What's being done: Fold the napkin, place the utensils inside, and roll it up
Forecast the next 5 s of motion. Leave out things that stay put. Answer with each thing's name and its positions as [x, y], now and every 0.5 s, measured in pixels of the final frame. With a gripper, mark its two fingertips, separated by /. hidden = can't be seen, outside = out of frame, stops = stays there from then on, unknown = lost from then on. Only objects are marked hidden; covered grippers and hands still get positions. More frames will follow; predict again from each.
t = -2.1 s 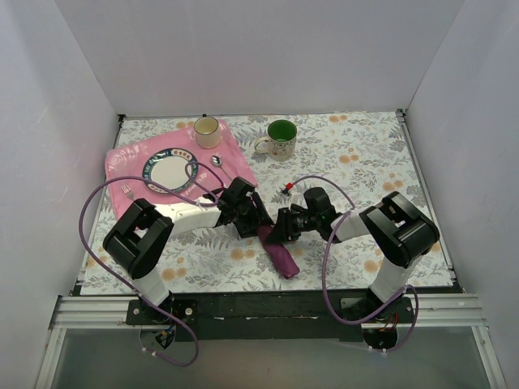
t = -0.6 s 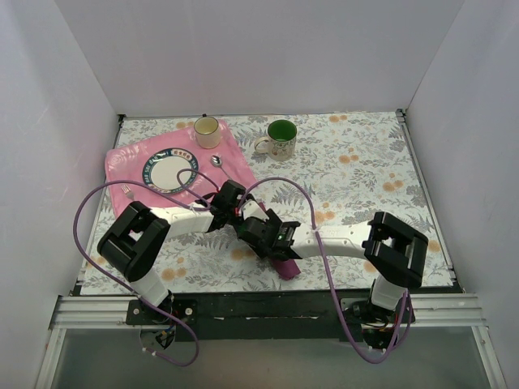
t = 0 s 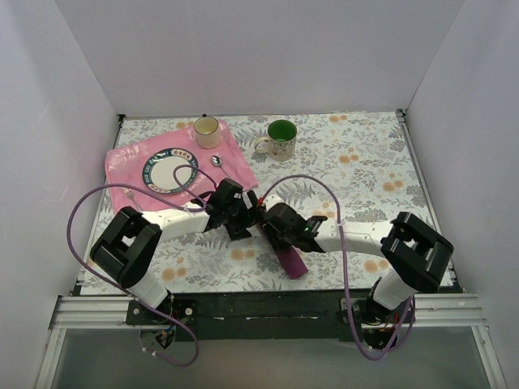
robot's left gripper: [250, 235]/[270, 222] [254, 236]/[275, 224] [259, 236]/[272, 226] [261, 235]/[271, 228] [262, 235]/[270, 229] [261, 235]/[269, 229] [253, 235]/[268, 224] [239, 237]/[257, 224] [257, 232]/[276, 219] [258, 230]/[265, 226] [258, 231]/[265, 227]
robot's right gripper: [273, 241]/[281, 236] [271, 240]/[273, 239] [267, 242]/[271, 240] [274, 243]/[290, 234] [261, 250]/[276, 233] [267, 247]/[280, 233] [270, 243]/[276, 237] [272, 239]/[275, 238] [267, 244]/[269, 243] [269, 244]/[271, 244] [267, 245]/[282, 234]

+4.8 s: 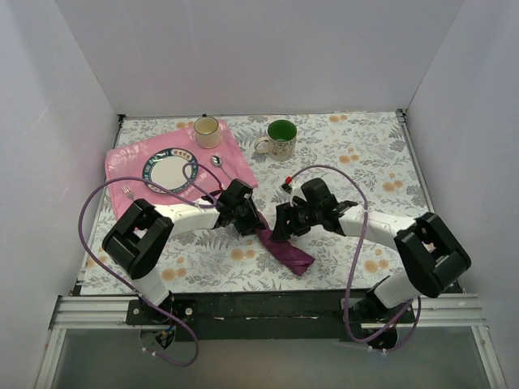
rolled purple napkin: [282, 246] [282, 246] [283, 244] [285, 241] [287, 240] [288, 242] [288, 242] [288, 241] [290, 239] [292, 236] [294, 235]
robot's left gripper: [258, 231]/[265, 227] [259, 231]/[265, 227] [259, 231]/[265, 227] [248, 233]/[266, 223] [244, 231]/[264, 219] [259, 232]/[278, 222] [246, 232]/[268, 222] [267, 218]/[278, 214] [262, 220]/[277, 213] [263, 216]/[278, 208] [274, 218]/[287, 210]
robot's right gripper: [271, 238]/[283, 233] [264, 253]/[278, 236] [269, 246]/[280, 234] [275, 241]/[278, 238] [273, 239]/[276, 238] [273, 240]/[275, 239] [275, 240]/[276, 240] [276, 239]/[277, 238] [277, 238]/[278, 238] [281, 230]/[290, 228] [288, 231]/[299, 228]

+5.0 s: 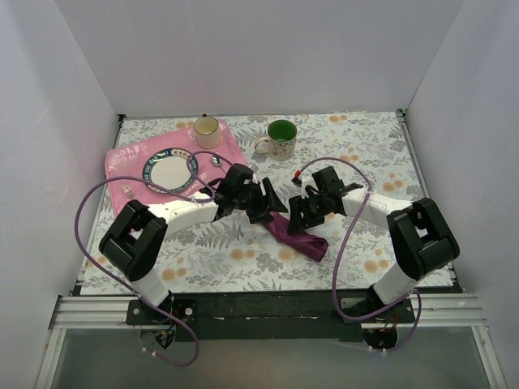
rolled purple napkin: [294, 235] [294, 235] [293, 234] [293, 234] [293, 233] [295, 231] [312, 228] [350, 229] [374, 236] stops
robot's left gripper: [274, 218]/[287, 210] [275, 215]/[289, 207] [260, 207]/[273, 197] [253, 221]/[267, 211] [246, 217]/[260, 206] [246, 218]/[260, 207] [248, 218]/[261, 208] [252, 218]/[265, 208] [257, 220]/[269, 210] [260, 218]/[272, 209] [261, 218]/[273, 210]
robot's right gripper: [288, 231]/[299, 228] [288, 231]/[301, 225] [282, 229]/[297, 220] [278, 232]/[294, 220] [278, 235]/[295, 220] [280, 228]/[285, 224] [307, 217]/[310, 217] [361, 221]/[363, 223] [382, 226]/[386, 232] [376, 218]/[389, 235] [380, 225]/[396, 245]

